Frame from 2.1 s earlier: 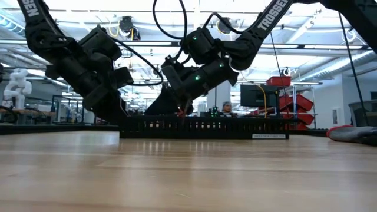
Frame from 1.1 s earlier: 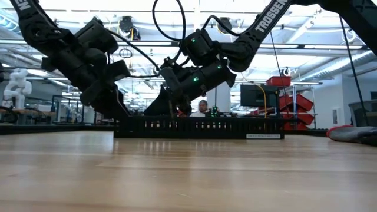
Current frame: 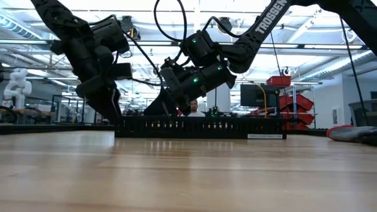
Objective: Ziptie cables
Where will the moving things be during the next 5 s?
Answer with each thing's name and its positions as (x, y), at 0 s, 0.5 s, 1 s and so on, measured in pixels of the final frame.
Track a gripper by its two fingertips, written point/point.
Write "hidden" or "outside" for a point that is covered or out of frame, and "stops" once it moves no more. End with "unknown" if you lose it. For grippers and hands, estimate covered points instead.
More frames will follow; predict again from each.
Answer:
black slotted cable tray: (201, 127) (209, 128) (211, 128) (211, 128) (211, 128) (211, 128) (216, 128) (218, 128) (219, 128) (215, 128) (210, 128)
black zip tie: (167, 112) (152, 111) (146, 110) (146, 110) (146, 110) (146, 110) (155, 110) (176, 109) (181, 109) (172, 108) (162, 108)
robot's left gripper: (121, 120)/(118, 120) (122, 120)/(119, 121) (112, 100)/(108, 99) (121, 66)/(119, 65) (136, 77)/(130, 72) (131, 99)/(122, 96) (138, 114)/(129, 112) (143, 113)/(132, 106) (141, 118)/(134, 112) (141, 121)/(137, 118) (137, 130)/(133, 129)
robot's right gripper: (145, 118)/(145, 118) (141, 111)/(143, 114) (145, 78)/(146, 84) (190, 40)/(193, 42) (208, 61)/(210, 69) (172, 65)/(178, 75) (171, 72)/(177, 80) (171, 73)/(177, 81) (173, 79)/(179, 86) (170, 108)/(177, 112) (158, 100)/(163, 104)

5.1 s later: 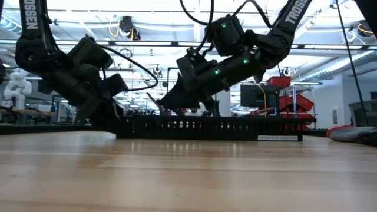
black zip tie: (161, 108) (161, 108) (172, 107) (172, 107) (168, 108) (173, 106) (172, 107) (173, 107) (173, 108) (168, 110) (167, 110)
robot's right gripper: (159, 102)/(164, 105) (164, 106)/(164, 106) (145, 114)/(145, 114) (139, 115)/(139, 115) (137, 112)/(137, 112) (137, 110)/(137, 110) (150, 99)/(150, 99) (154, 115)/(154, 115) (147, 116)/(147, 116) (147, 118)/(147, 118) (146, 120)/(146, 120)

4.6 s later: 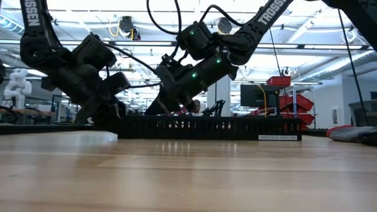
robot's left gripper: (138, 130)/(133, 132) (141, 127)/(135, 129) (123, 81)/(114, 75) (112, 85)/(109, 76) (113, 86)/(114, 76) (110, 72)/(115, 68) (123, 25)/(120, 13) (104, 27)/(91, 12) (97, 35)/(80, 22) (99, 44)/(85, 31) (101, 52)/(95, 44)
robot's right gripper: (147, 121)/(147, 121) (146, 120)/(146, 120) (145, 119)/(145, 120) (140, 86)/(144, 90) (199, 112)/(203, 110) (259, 92)/(262, 88) (247, 73)/(249, 74) (300, 15)/(291, 22) (308, 29)/(298, 35) (310, 29)/(301, 35) (289, 56)/(286, 59)

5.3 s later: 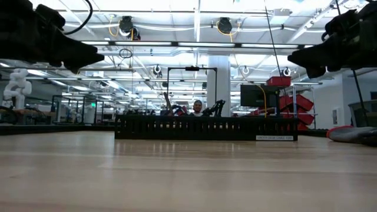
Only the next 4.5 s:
robot's right gripper: (291, 55)/(287, 58) (288, 44)/(285, 49) (291, 64)/(286, 68) (293, 47)/(289, 51) (297, 49)/(291, 53) stops

